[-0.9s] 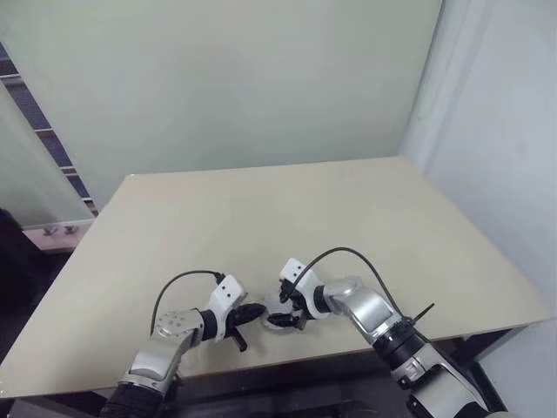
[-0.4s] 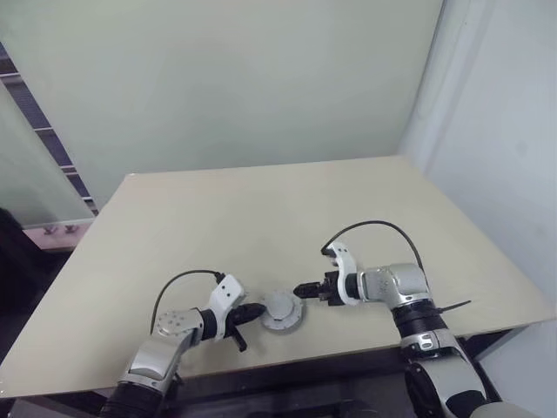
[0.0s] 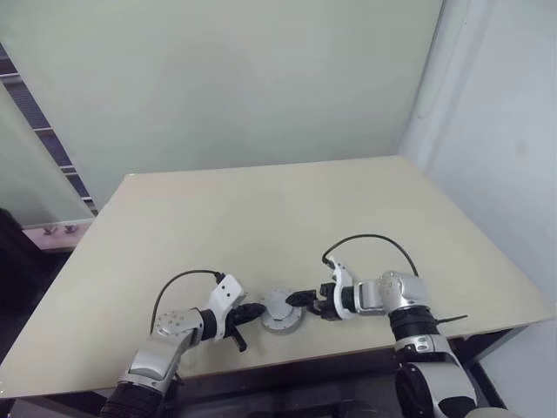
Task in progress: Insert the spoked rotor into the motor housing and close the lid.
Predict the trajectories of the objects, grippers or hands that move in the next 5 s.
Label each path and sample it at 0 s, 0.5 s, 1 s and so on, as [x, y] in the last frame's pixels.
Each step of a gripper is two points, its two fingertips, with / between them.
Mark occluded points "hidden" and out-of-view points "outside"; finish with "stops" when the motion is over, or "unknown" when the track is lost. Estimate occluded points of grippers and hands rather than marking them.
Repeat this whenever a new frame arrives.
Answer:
grey round motor housing with lid: [281, 312] [278, 313] [274, 310] [272, 310] [267, 311] [264, 296] [262, 285] [260, 282] [257, 275] [251, 272] [223, 272]
left gripper: [265, 308]/[263, 307] [264, 308]/[261, 307] [258, 308]/[255, 306] [254, 308]/[244, 300] [243, 297]/[238, 300] [242, 287]/[239, 295] [252, 271]/[248, 286] [257, 268]/[253, 282] [253, 263]/[250, 276] [245, 260]/[243, 273] [221, 257]/[217, 272]
right gripper: [285, 300]/[305, 307] [279, 299]/[298, 313] [284, 298]/[291, 306] [284, 298]/[288, 305] [282, 299]/[286, 307] [280, 287]/[283, 296] [279, 278]/[282, 287] [276, 276]/[280, 284] [272, 269]/[277, 279] [270, 262]/[275, 269] [269, 271]/[279, 264]

